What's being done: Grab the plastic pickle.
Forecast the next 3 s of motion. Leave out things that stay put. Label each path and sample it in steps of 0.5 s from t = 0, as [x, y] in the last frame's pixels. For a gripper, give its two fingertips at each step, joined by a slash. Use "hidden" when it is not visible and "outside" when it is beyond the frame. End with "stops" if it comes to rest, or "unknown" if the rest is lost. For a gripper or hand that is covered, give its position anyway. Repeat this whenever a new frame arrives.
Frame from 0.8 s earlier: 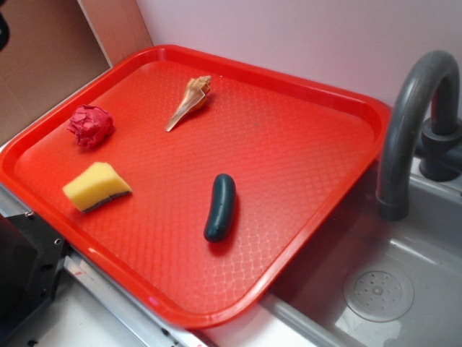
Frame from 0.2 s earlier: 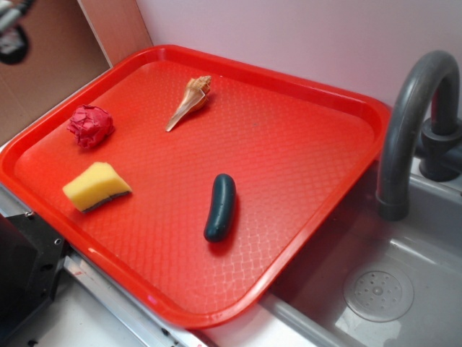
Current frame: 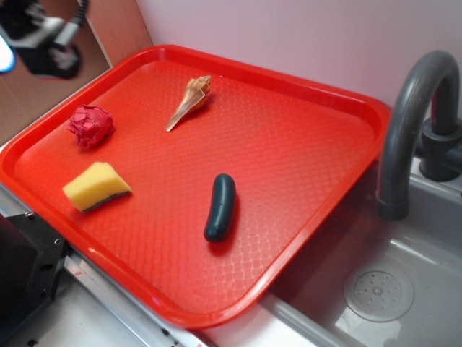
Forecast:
dark green plastic pickle: [221, 207] [221, 207] [221, 207] [224, 212] [224, 212] [189, 163] [119, 81]
robot's right gripper: [16, 66]/[67, 67] [124, 127]/[188, 127] [193, 170]/[253, 175] [218, 206]/[276, 213] [222, 213]/[261, 219] [202, 181]/[237, 186] [132, 76]/[160, 77]

